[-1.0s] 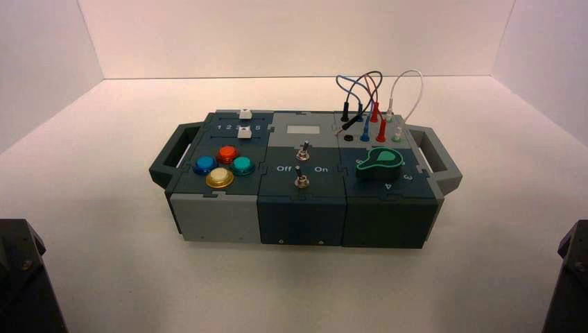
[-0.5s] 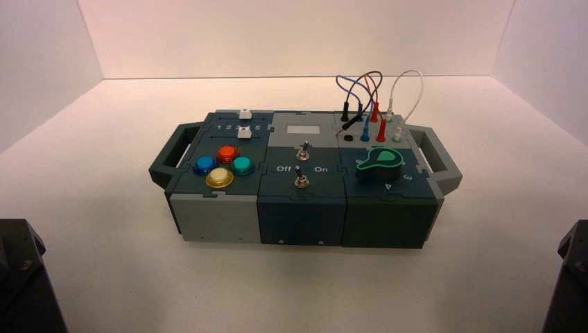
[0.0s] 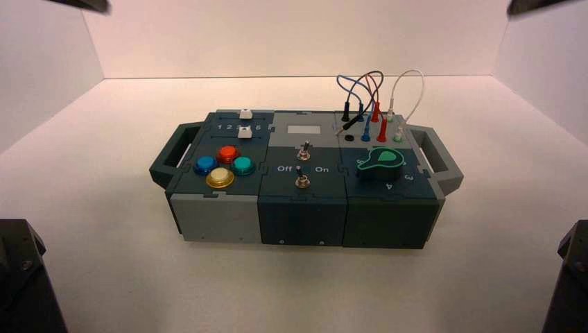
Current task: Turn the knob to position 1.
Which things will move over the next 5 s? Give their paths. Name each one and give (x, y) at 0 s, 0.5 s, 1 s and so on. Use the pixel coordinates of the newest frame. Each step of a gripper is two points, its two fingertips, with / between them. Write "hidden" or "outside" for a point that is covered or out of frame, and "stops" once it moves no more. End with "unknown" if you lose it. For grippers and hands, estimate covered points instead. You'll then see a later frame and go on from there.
robot's left gripper: outside (152, 34)/(152, 34) (156, 37)/(157, 37) (168, 49)/(168, 49) stops
robot's right gripper: outside (516, 27)/(516, 27) (465, 70)/(466, 70) (428, 117)/(428, 117) (402, 154)/(402, 154) (384, 169)/(384, 169) (373, 172)/(374, 172) (367, 172)/(367, 172) (361, 174)/(362, 173) (362, 165)/(363, 165) (359, 155)/(359, 155)

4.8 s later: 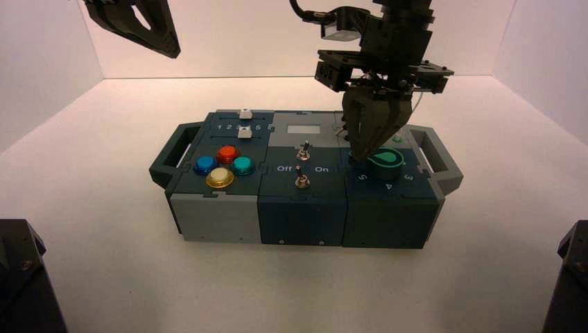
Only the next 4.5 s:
robot's left gripper: (170, 48)/(170, 48) (182, 59)/(182, 59) (197, 64)/(197, 64) (202, 68)/(202, 68) stops
robot's right gripper: (357, 157)/(357, 157) (362, 154)/(363, 154) (367, 146)/(367, 146) (365, 144)/(366, 144) (367, 142)/(368, 142) (372, 139)/(373, 139) (373, 140)/(374, 140) (374, 139)/(374, 139) (376, 139)/(376, 139) (377, 124)/(377, 124)

